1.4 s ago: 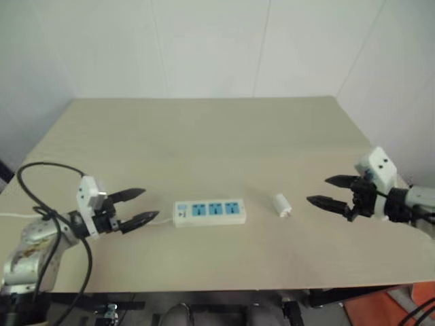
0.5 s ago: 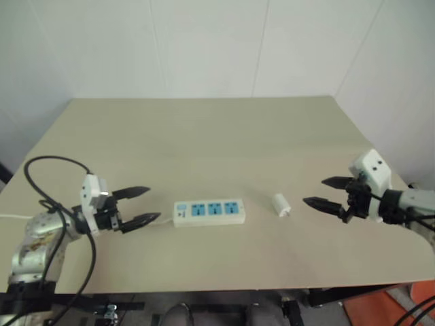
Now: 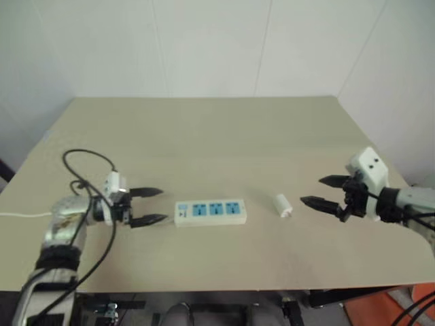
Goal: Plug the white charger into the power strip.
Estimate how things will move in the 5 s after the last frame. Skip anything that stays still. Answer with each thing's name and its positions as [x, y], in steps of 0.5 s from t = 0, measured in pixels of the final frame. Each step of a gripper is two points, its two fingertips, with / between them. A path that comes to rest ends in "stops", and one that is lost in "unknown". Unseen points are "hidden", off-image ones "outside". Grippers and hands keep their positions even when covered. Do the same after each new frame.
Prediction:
white power strip with blue sockets: [210, 213] [210, 212] [209, 212] [208, 212] [205, 209] [203, 206] [203, 206] [203, 206] [203, 206] [205, 207] [211, 212]
left gripper: [164, 192]/[169, 216] [173, 195]/[178, 219] [183, 199]/[188, 222] [184, 202]/[191, 225] [179, 199]/[188, 222] [171, 199]/[182, 222] [177, 191]/[186, 214] [181, 197]/[190, 221] [179, 197]/[188, 220] [182, 201]/[189, 221] [188, 204]/[194, 225]
right gripper: [319, 181]/[300, 198] [322, 183]/[302, 201] [326, 185]/[304, 203] [320, 188]/[299, 205] [315, 188]/[295, 205] [311, 189]/[292, 205] [314, 189]/[294, 205] [322, 188]/[301, 205] [322, 187]/[300, 204] [312, 181]/[292, 198] [284, 175]/[266, 189]

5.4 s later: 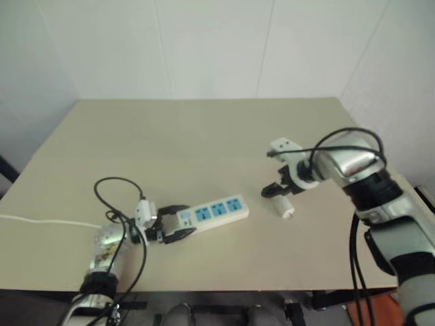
white power strip with blue sockets: [213, 215] [213, 215] [213, 215] [213, 215] [222, 231] [227, 240] stops
white charger: [282, 205] [282, 205] [284, 207] [289, 203] [256, 182] [231, 189] [220, 213] [212, 224] [210, 223] [212, 224] [214, 225]
left gripper: [190, 206]/[197, 228] [190, 207]/[198, 229] [190, 208]/[198, 230] [190, 208]/[198, 230] [198, 219]/[202, 243] [203, 226]/[205, 252] stops
right gripper: [280, 181]/[262, 195] [283, 188]/[266, 202] [283, 197]/[269, 205] [285, 195]/[274, 202] [255, 172]/[246, 179] [230, 178]/[224, 186] [217, 202]/[213, 212] [209, 213]/[205, 225] [207, 212]/[203, 223] [209, 213]/[205, 225] [211, 215]/[208, 227]

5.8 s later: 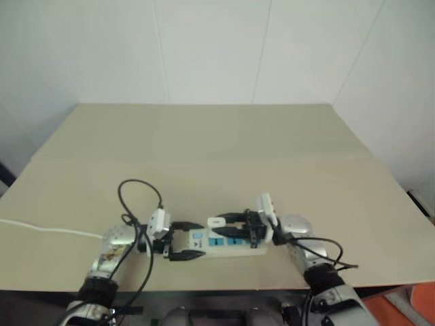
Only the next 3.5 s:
white power strip with blue sockets: [228, 242] [227, 241] [227, 241] [228, 238] [228, 225] stops
white charger: [217, 228] [215, 227] [215, 228] [217, 226] [217, 214] stops
left gripper: [205, 228]/[207, 253] [204, 226]/[206, 252] [204, 226]/[206, 252] [205, 225]/[208, 251] [205, 213]/[210, 242] [176, 207]/[180, 239] [141, 201]/[143, 233] [143, 203]/[143, 234]
right gripper: [215, 217]/[211, 230] [213, 217]/[210, 229] [215, 216]/[213, 234] [224, 210]/[222, 238] [251, 191]/[244, 215] [291, 187]/[284, 213] [322, 189]/[317, 219] [322, 192]/[317, 221]

